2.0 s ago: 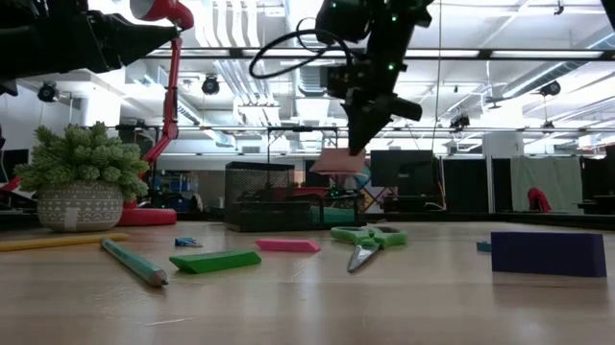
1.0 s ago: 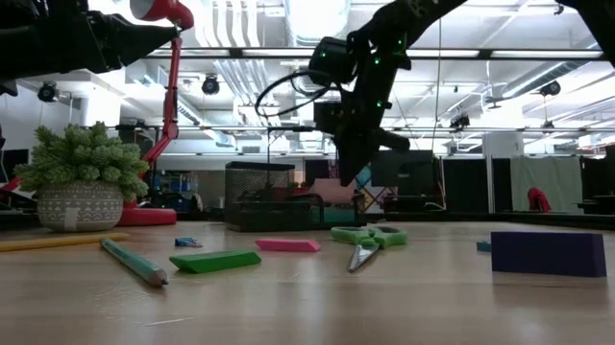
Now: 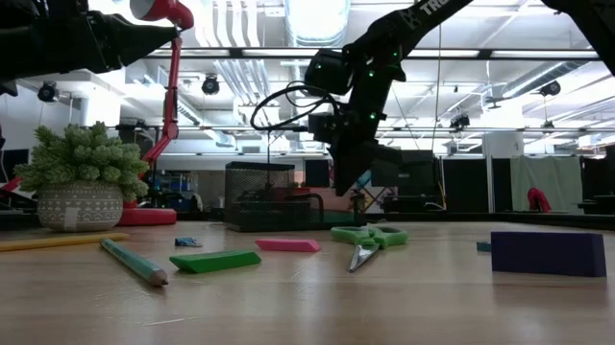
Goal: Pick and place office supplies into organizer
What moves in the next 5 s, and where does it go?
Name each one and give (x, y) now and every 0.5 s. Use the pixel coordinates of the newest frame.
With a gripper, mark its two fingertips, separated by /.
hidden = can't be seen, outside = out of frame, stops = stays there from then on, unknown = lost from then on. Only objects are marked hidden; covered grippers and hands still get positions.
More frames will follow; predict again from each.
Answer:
robot's right gripper: (338, 194)/(337, 194) (341, 196)/(334, 191) (334, 173)/(332, 168) (365, 165)/(359, 162) (420, 152)/(407, 157) (481, 208)/(450, 205) (493, 241)/(461, 235) (500, 254)/(468, 246) (505, 254)/(470, 249) (504, 255)/(474, 250) (491, 252)/(482, 251)

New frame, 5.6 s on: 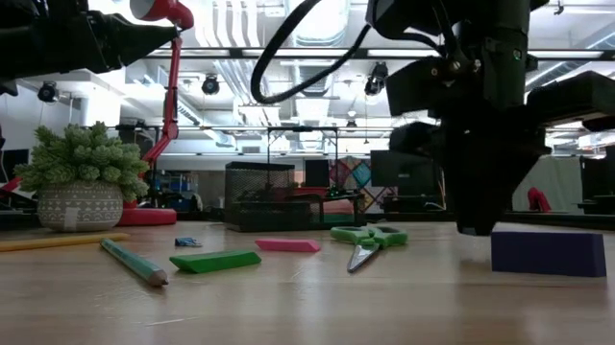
small blue binder clip: (473, 230) (359, 178) (297, 165) (270, 177) hidden hidden hidden hidden hidden hidden hidden
robot's right gripper: (475, 233)/(468, 232) (363, 177)/(360, 175) (282, 145)/(281, 144) (269, 175)/(269, 174) (272, 188)/(272, 187) (272, 189)/(272, 186) (263, 175)/(265, 171) (295, 168)/(297, 168) (357, 185)/(354, 185) (390, 209)/(392, 208) (389, 223)/(396, 221)

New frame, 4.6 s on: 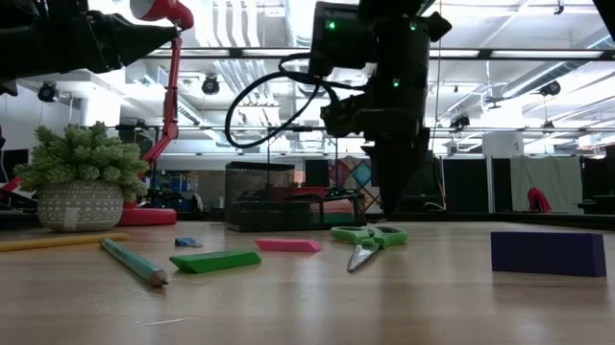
green-handled scissors: (368, 242) (369, 241) (383, 241) (396, 241) (393, 234) (364, 215) (334, 196) (307, 155) (279, 114) (268, 112) (265, 133)
robot's right gripper: (388, 213)/(391, 211) (390, 226)/(399, 224) (388, 233)/(397, 231) (392, 244)/(398, 242) (395, 244)/(395, 244) (362, 220)/(362, 220) (324, 177)/(325, 177) (291, 110)/(292, 110) (291, 80)/(291, 80) (284, 88)/(284, 87) (275, 106)/(275, 105)

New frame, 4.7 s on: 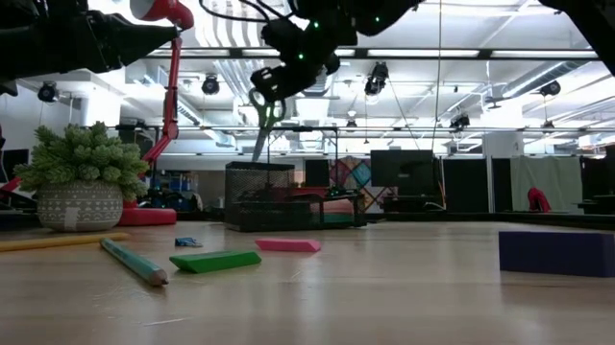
green-handled scissors: (265, 119) (264, 143) (260, 145) (258, 143) (260, 142) (263, 145) (268, 149) (268, 155) stops
robot's right gripper: (280, 95)/(281, 95) (273, 111)/(274, 111) (267, 117)/(267, 117) (265, 106)/(266, 106) (270, 107)/(270, 106) (271, 115)/(271, 114) (278, 112)/(278, 112) (276, 125)/(277, 124) (273, 126)/(277, 120) (277, 125)/(281, 118) (279, 109)/(283, 104)

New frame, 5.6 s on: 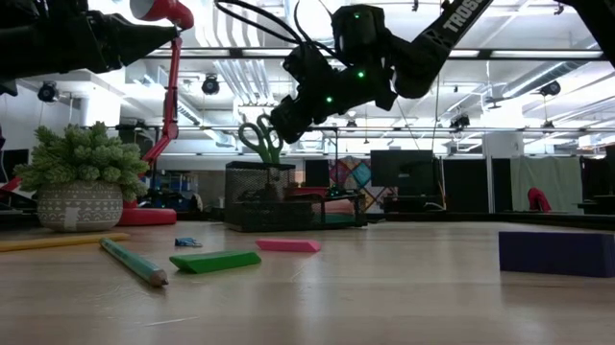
green-handled scissors: (265, 155) (234, 160) stops
robot's right gripper: (270, 120)/(276, 115) (270, 117)/(274, 114) (275, 104)/(279, 101) (302, 72)/(306, 71) (377, 23)/(373, 37) (482, 80)/(462, 110) (539, 193)/(514, 208) (524, 163)/(503, 189) (552, 173)/(517, 197) (514, 182)/(492, 197) (541, 232)/(513, 235)

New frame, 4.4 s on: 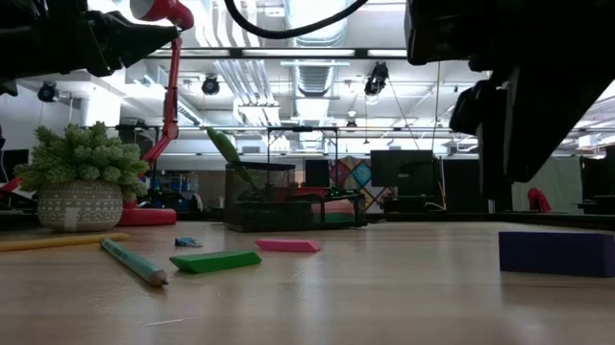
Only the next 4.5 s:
dark purple block eraser: (557, 254) (557, 254) (557, 254) (539, 248) (517, 240) (412, 217) (325, 190) (292, 171) (273, 180) (271, 192)
robot's right gripper: (510, 182)/(488, 197) (531, 217)/(505, 223) (554, 264)/(524, 260) (550, 274)/(532, 270) (547, 266)/(544, 266) (412, 234)/(411, 233) (301, 188)/(301, 187) (275, 160)/(275, 159) (268, 188)/(268, 188) (266, 195)/(265, 194)

